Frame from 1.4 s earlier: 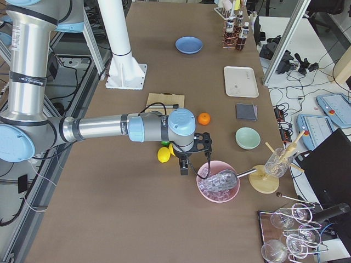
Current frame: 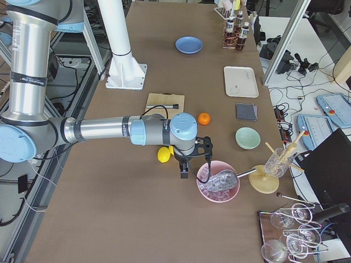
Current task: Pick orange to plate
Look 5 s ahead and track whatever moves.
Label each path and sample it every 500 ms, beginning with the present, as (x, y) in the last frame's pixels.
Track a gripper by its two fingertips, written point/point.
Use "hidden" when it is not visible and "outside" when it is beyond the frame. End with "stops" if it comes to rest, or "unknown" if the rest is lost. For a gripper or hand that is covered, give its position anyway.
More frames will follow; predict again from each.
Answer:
robot's left gripper: outside outside outside outside outside outside (197, 2)/(194, 3) (198, 19)/(196, 21) (195, 33)/(192, 35) (195, 36)/(193, 38) (193, 38)/(191, 40)

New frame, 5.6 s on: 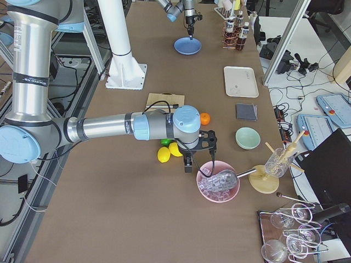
orange fruit: (204, 119) hidden hidden (204, 119) (204, 119) (204, 119) (204, 119) (204, 119) (204, 119) (204, 116) (204, 102)
blue plate: (188, 45) (192, 44) (193, 50) (194, 56) (188, 65) (185, 72) (184, 76) stops
robot's left gripper: (191, 40)/(191, 40) (194, 39)/(194, 39) (198, 38)/(198, 38) (195, 48)/(195, 48) (188, 58)/(188, 58) (185, 64)/(185, 64) (186, 63)/(186, 65) (189, 59)/(189, 63) (189, 58)/(189, 63) (189, 58)/(189, 62) (196, 50)/(194, 55)
robot's right gripper: (188, 149)/(189, 168) (201, 134)/(200, 153) (208, 117)/(208, 133) (209, 108)/(209, 123) (208, 105)/(208, 118) (209, 106)/(209, 118) (209, 108)/(208, 119) (207, 109)/(206, 120) (206, 114)/(205, 125) (206, 114)/(205, 123) (206, 100)/(205, 109)

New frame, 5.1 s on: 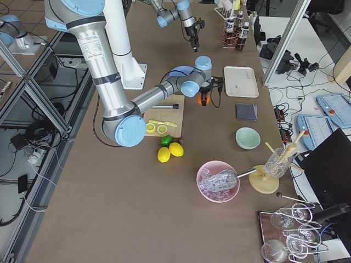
orange fruit: (203, 100) (197, 83) (192, 76) (188, 75) (185, 75) (184, 75) hidden hidden hidden (184, 75) (184, 75)
robot's left gripper: (198, 49)/(196, 53) (206, 39)/(203, 44) (207, 34)/(204, 40) (206, 31)/(204, 36) (207, 31)/(204, 36) (207, 28)/(205, 33) (207, 15)/(204, 21) outside outside outside outside
robot's right gripper: (205, 97)/(205, 106) (200, 78)/(198, 86) (190, 70)/(189, 77) (188, 73)/(187, 79) (186, 73)/(185, 80) (190, 68)/(189, 77) (200, 69)/(199, 78) (211, 92)/(213, 104) (208, 131)/(210, 148) (192, 160)/(191, 180) (189, 166)/(187, 186)

